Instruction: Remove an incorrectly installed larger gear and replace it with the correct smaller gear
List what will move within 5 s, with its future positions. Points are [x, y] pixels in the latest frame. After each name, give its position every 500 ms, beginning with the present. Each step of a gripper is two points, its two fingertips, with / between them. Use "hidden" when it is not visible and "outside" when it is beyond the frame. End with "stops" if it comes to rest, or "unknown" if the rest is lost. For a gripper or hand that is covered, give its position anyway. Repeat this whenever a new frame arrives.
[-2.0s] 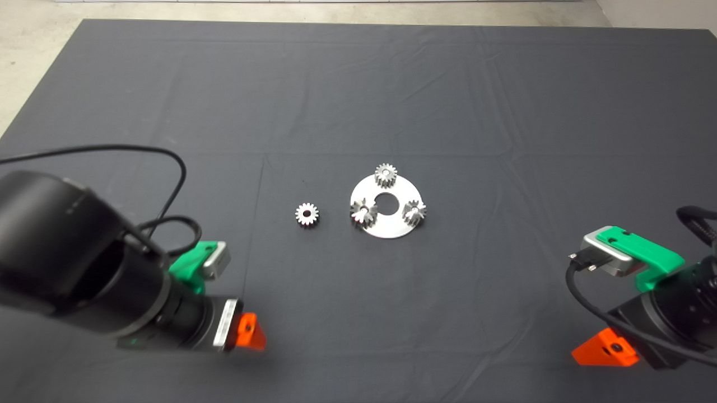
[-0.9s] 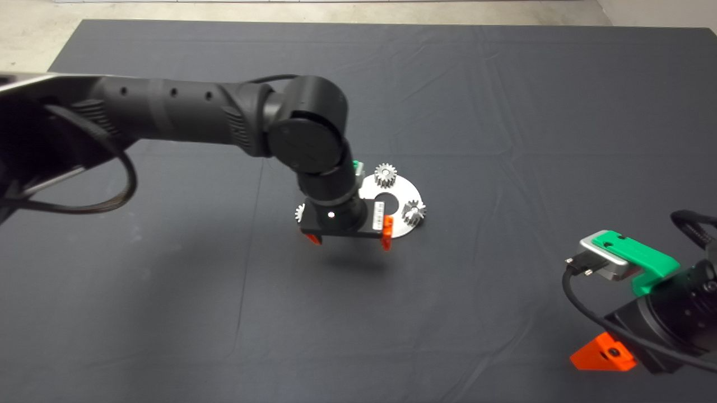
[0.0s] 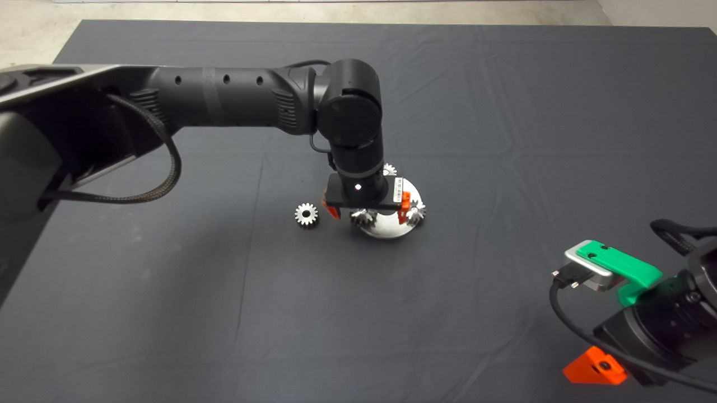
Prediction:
robot's left gripper: [346, 218]/[398, 219] [343, 208]/[393, 211] [345, 206]/[395, 209] [346, 203]/[396, 206] [345, 201]/[394, 204] [343, 201]/[392, 205] [340, 210]/[388, 215] [339, 214]/[388, 219] [343, 214]/[391, 219] stops
robot's right gripper: [578, 375]/[631, 337] [580, 375]/[634, 338] [596, 366]/[657, 340] [599, 358]/[662, 337] [590, 332]/[650, 313] stops

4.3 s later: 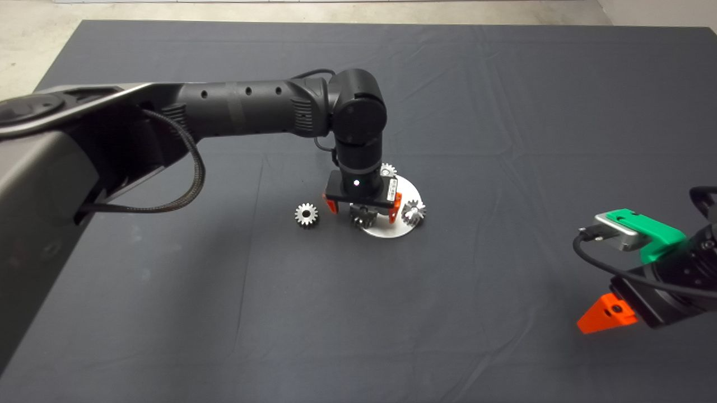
robot's left gripper: [343, 214]/[390, 219] [345, 213]/[387, 217] [348, 213]/[387, 216] [351, 217]/[390, 220] [352, 218]/[389, 221] stops

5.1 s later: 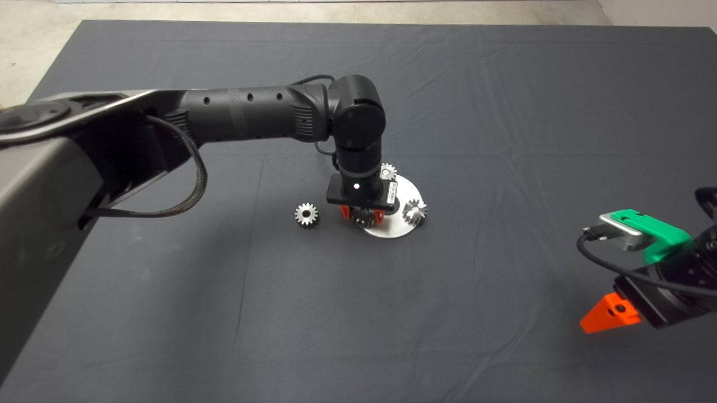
large metal gear: [363, 213] [359, 199] [351, 208] [340, 219] [291, 250] [281, 270] hidden hidden hidden hidden hidden
robot's left gripper: [356, 218]/[378, 220] [352, 202]/[373, 204] [353, 200]/[374, 203] [334, 219]/[357, 222] [286, 248]/[311, 249] [271, 271]/[295, 271] [276, 267]/[299, 267] [281, 266]/[304, 265] [284, 272]/[307, 271] stops

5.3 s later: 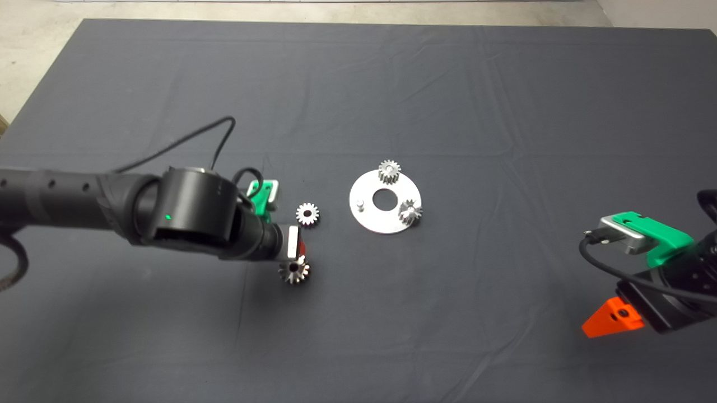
robot's left gripper: [263, 255]/[301, 253] [270, 225]/[314, 223] [288, 211]/[336, 207] [284, 209]/[334, 203] [284, 209]/[335, 204] [283, 213]/[332, 208] [285, 213]/[333, 208] [286, 211]/[334, 207] [287, 219]/[335, 215] [289, 216]/[332, 212] [294, 215]/[333, 212]

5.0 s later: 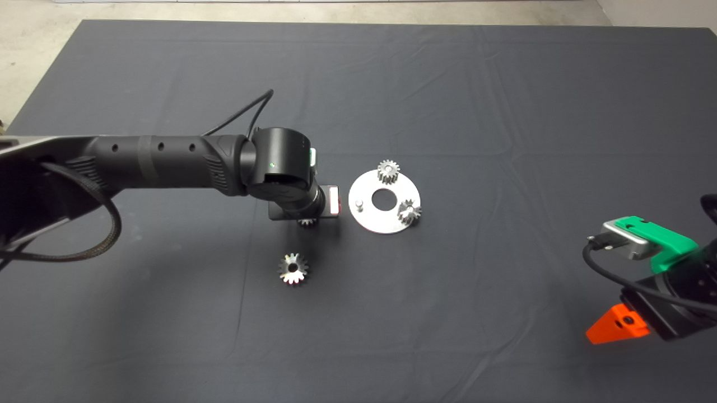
robot's left gripper: [294, 215]/[333, 212] [296, 215]/[331, 212] [298, 214]/[329, 213] [301, 216]/[327, 217] [301, 217]/[325, 219] [302, 229]/[326, 231] [302, 225]/[325, 228] [300, 221]/[323, 223] [300, 220]/[323, 222] [299, 220]/[323, 222] [297, 210]/[320, 212]

